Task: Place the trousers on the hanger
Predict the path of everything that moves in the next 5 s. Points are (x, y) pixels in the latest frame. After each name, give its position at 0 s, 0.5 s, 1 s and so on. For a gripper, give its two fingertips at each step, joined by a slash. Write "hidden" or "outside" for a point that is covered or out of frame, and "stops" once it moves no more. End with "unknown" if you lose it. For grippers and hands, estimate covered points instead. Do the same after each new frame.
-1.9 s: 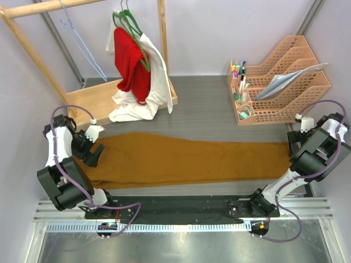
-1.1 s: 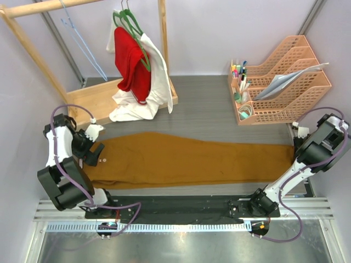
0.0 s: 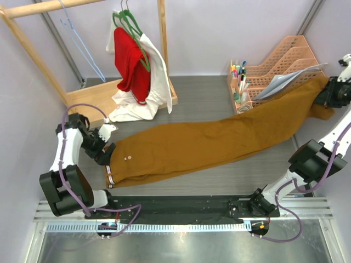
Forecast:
brown trousers: (217, 139) (195, 143) (176, 147) (162, 153) stops
robot's left gripper: (100, 154)/(110, 164) (104, 155)/(114, 164) (105, 151)/(115, 158) (107, 165)/(113, 168) (103, 161)/(113, 163) (90, 137)/(104, 140) (119, 154)/(127, 161) (95, 156)/(103, 166) (122, 142)/(128, 154) (109, 166)/(111, 172) (127, 156)/(129, 164)
robot's right gripper: (312, 100)/(313, 100) (234, 103)/(235, 104) (176, 110)/(177, 110) (141, 125)/(142, 125) (125, 152)/(134, 148) (146, 131)/(149, 128) (192, 149)/(194, 148) (194, 149)/(197, 148) (198, 152)/(201, 151) stops

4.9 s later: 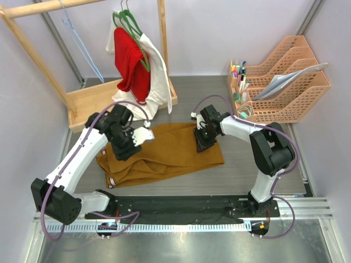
robot's left gripper: (125, 151)/(127, 160) (124, 170)/(126, 179) (118, 173)/(119, 179) (110, 168)/(110, 168) (93, 159)/(93, 160) (108, 140)/(112, 157) (130, 157)/(133, 168) (128, 161)/(130, 172) (131, 150)/(135, 163) (96, 65)/(122, 67) (63, 38)/(80, 26)
robot's right gripper: (198, 151)/(201, 151) (199, 151)/(202, 150) (199, 151)/(202, 150) (199, 151)/(202, 150) (199, 151)/(202, 151) (200, 149)/(207, 146) (214, 144)/(225, 143) (210, 128)/(213, 128) (205, 130)/(207, 131) (206, 116)/(220, 114) (212, 112)/(229, 110)

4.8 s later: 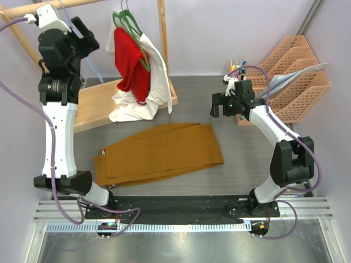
light blue wire hanger: (81, 44) (79, 45) (77, 46) (78, 55) (115, 111) (140, 145) (142, 159) (138, 165) (144, 167) (153, 170) (160, 170)
robot's left gripper: (72, 42)/(92, 32) (66, 38)/(81, 29) (74, 33)/(75, 33) (65, 34)/(66, 34) (112, 102)/(112, 102) (139, 147)/(139, 147) (143, 156)/(143, 156) (143, 159)/(143, 159) (136, 145)/(142, 149) (137, 140)/(142, 143) (152, 151)/(152, 151)
robot's right gripper: (211, 113)/(228, 111) (212, 110)/(228, 108) (212, 112)/(228, 110) (212, 114)/(228, 112) (207, 119)/(220, 118) (181, 111)/(189, 101) (162, 140)/(160, 121) (158, 138)/(158, 137) (167, 138)/(167, 138) (172, 143)/(172, 143) (175, 144)/(174, 144)

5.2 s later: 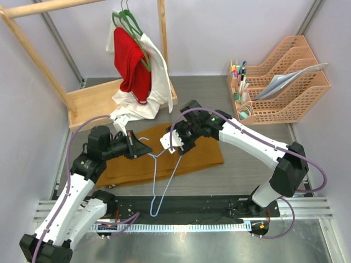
brown trousers: (160, 154) (160, 154) (160, 154) (160, 154) (156, 154) (148, 155) stops
light blue wire hanger: (162, 170) (169, 153) (168, 146) (166, 146) (167, 148) (166, 149) (164, 149) (167, 147) (168, 146) stops
robot's left gripper: (152, 149)/(152, 149) (153, 131)/(153, 131) (153, 133)/(153, 132) (153, 135)/(153, 135) (154, 136)/(154, 136) (150, 136)/(150, 136) (152, 135)/(152, 135) (156, 131)/(156, 131) (157, 132)/(157, 132) (160, 132)/(160, 132) (162, 129)/(162, 129)
robot's right gripper: (180, 147)/(173, 133) (209, 121)/(218, 115) (210, 137)/(218, 138) (210, 138)/(210, 138) (190, 123)/(190, 123) (164, 139)/(164, 140) (157, 142)/(157, 142) (156, 142)/(164, 142) (172, 137)/(173, 137) (165, 158)/(167, 158) (170, 138)/(176, 137)

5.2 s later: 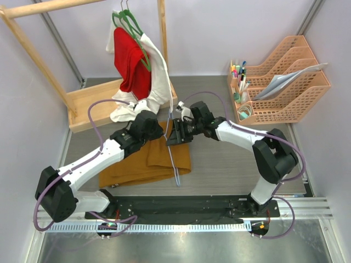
brown trousers: (149, 155) (149, 155) (149, 155) (149, 155) (150, 154) (150, 153) (144, 152) (141, 157) (147, 152) (156, 140) (156, 143)
light blue wire hanger: (171, 146) (171, 143) (173, 141) (177, 143) (180, 141) (186, 137) (182, 139) (177, 139) (185, 136) (196, 131) (194, 133)
robot's left gripper: (162, 129)/(162, 129) (155, 130)/(168, 126) (138, 139)/(151, 131) (155, 143)/(167, 132) (165, 144)/(171, 137) (183, 124)/(183, 124) (168, 126)/(168, 126) (130, 154)/(130, 154) (149, 143)/(149, 143) (156, 122)/(156, 122) (138, 136)/(138, 136)
robot's right gripper: (166, 145)/(173, 144) (164, 138)/(164, 138) (169, 135)/(169, 135) (173, 137)/(173, 137) (175, 135)/(175, 136) (195, 133)/(195, 133) (184, 136)/(184, 136) (181, 135)/(182, 135) (201, 131)/(201, 131) (203, 131)/(204, 131) (200, 131)/(201, 131)

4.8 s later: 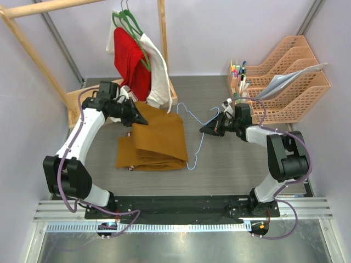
brown trousers: (154, 141) (158, 146) (161, 148) (163, 149) (167, 145) (170, 139) (171, 140) (172, 140) (147, 146) (131, 150) (120, 151)
light blue wire hanger: (193, 131) (194, 134) (195, 135) (196, 135) (199, 131) (199, 122) (185, 121) (172, 121) (139, 125) (118, 127) (114, 109)
robot's left gripper: (147, 123)/(147, 123) (133, 152)/(135, 151) (120, 133)/(136, 133) (134, 158)/(142, 171) (134, 153)/(142, 166) (151, 124)/(161, 133) (174, 122)/(183, 127) (176, 129)/(178, 130) (148, 138)/(148, 138) (125, 141)/(125, 141) (114, 124)/(114, 124)
robot's right gripper: (202, 131)/(202, 131) (200, 134)/(200, 134) (201, 132)/(202, 133) (202, 133)/(202, 133) (202, 128)/(202, 128) (202, 111)/(202, 111) (185, 101)/(185, 101) (168, 109)/(168, 109) (132, 118)/(132, 118) (110, 119)/(115, 117) (136, 88)/(144, 89)

